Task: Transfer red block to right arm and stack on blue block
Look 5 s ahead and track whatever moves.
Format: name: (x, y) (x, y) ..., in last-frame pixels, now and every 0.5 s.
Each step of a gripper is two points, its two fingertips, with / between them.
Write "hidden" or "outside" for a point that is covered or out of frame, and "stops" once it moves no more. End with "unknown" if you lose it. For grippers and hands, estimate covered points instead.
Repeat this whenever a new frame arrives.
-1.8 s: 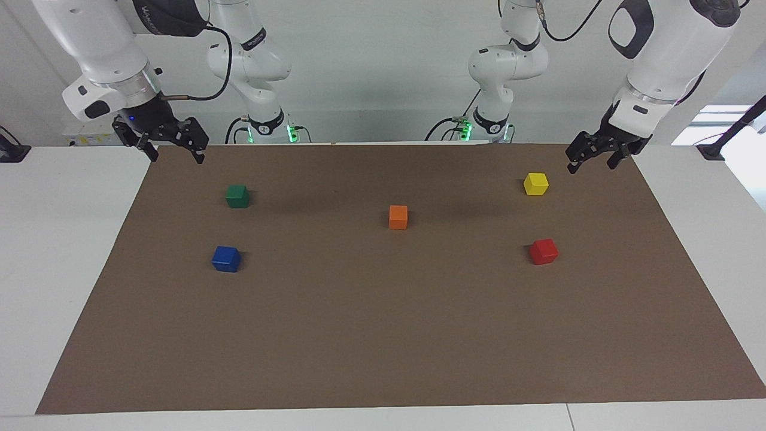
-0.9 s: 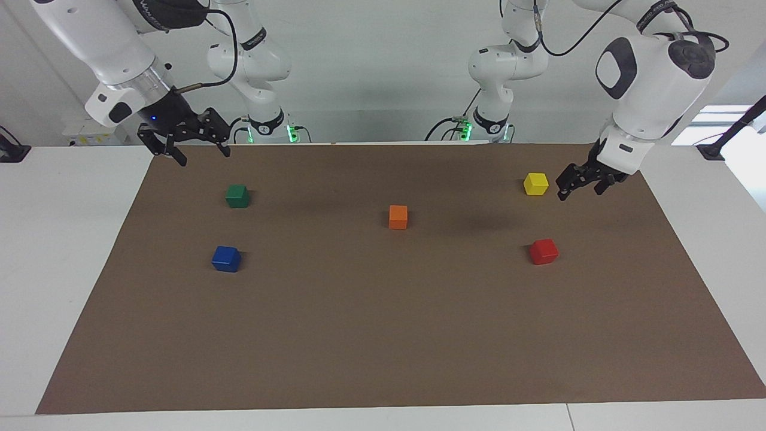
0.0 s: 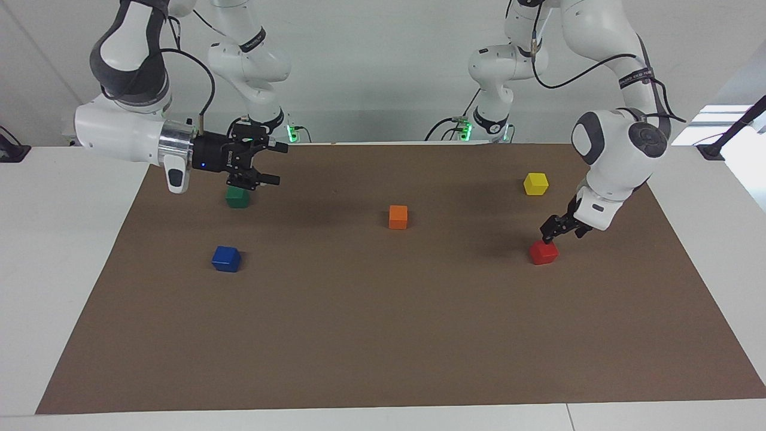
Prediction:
red block: (543, 251) (543, 251) (543, 251) (543, 251) (543, 248) (524, 226) (497, 205) (457, 188) (404, 172) (384, 172) (380, 175)
robot's left gripper: (547, 242)/(577, 236) (538, 248)/(567, 242) (526, 254)/(555, 249) (527, 253)/(552, 249) (530, 251)/(544, 245) (516, 232)/(518, 217) (500, 218)/(493, 199) (452, 200)/(446, 180) (402, 182)/(395, 164) (380, 182)/(373, 165) (378, 186)/(370, 169)
robot's right gripper: (279, 179)/(286, 149) (322, 169)/(312, 138) (345, 166)/(324, 141) (360, 166)/(338, 143) (363, 184)/(341, 162) (376, 189)/(354, 168) (380, 189)/(359, 168) (380, 190)/(359, 168) (383, 189)/(362, 167) (388, 190)/(367, 168) (389, 190)/(368, 168)

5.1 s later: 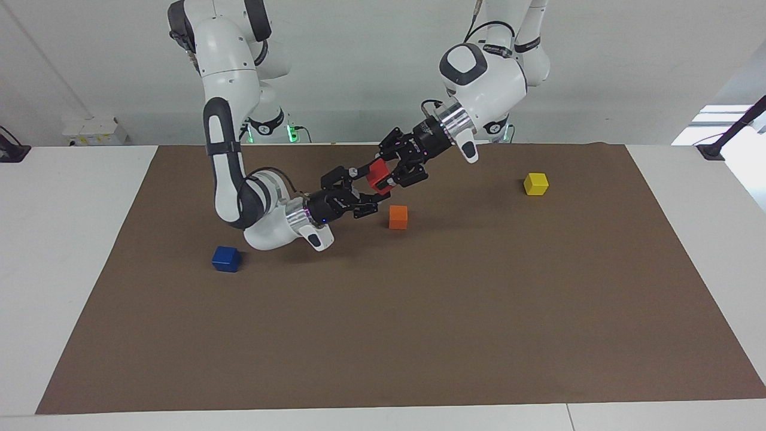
red block: (379, 176) (379, 178) (379, 180) (383, 188) (383, 193) (375, 197) (336, 199) (296, 199) (261, 207) (228, 218) (214, 239)
robot's left gripper: (378, 186)/(369, 170) (377, 187)/(367, 171) (377, 188)/(368, 172) (418, 208)/(396, 180) (473, 223)/(451, 196) (488, 223)/(481, 201) (523, 219)/(536, 201) (551, 200)/(579, 189) (568, 188)/(603, 181) (557, 187)/(593, 181) (557, 181)/(592, 175)
robot's right gripper: (390, 191)/(370, 168) (395, 186)/(383, 172) (396, 187)/(384, 173) (398, 198)/(387, 184) (396, 203)/(387, 188) (382, 209)/(382, 193) (338, 211)/(349, 199) (288, 209)/(308, 202) (230, 197)/(252, 196) (219, 227)/(240, 226) (210, 243)/(229, 243)

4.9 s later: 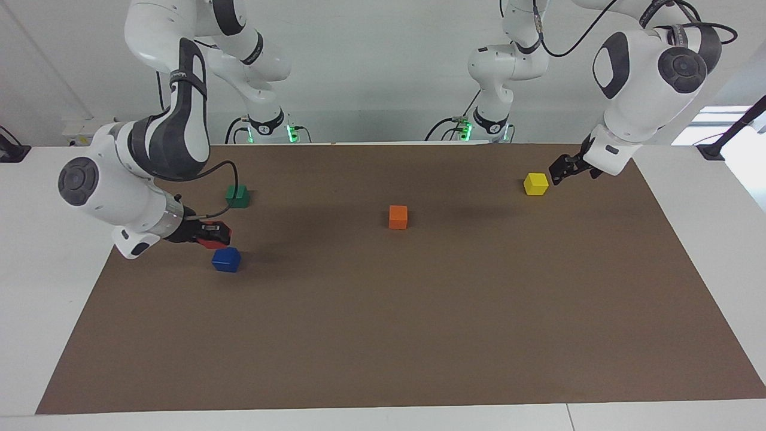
red block: (214, 236) (213, 247) (217, 250) stops
robot's right gripper: (208, 242)/(228, 241) (207, 253)/(226, 254) (211, 255)/(229, 257) (215, 255)/(233, 257) (216, 255)/(234, 257) (215, 255)/(233, 257) (215, 255)/(232, 257) (214, 255)/(234, 257) (204, 253)/(235, 257) (193, 231)/(228, 232) (173, 171)/(214, 169)

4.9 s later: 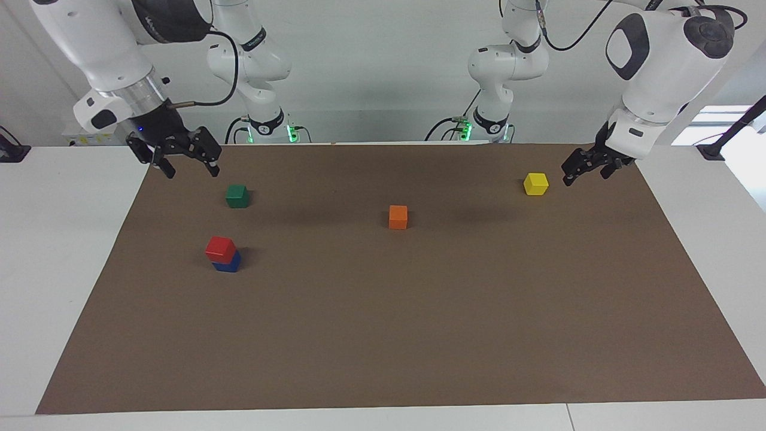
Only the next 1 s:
robot's right gripper: (175, 177)/(214, 175) (157, 152)/(200, 153) (156, 152)/(199, 153)

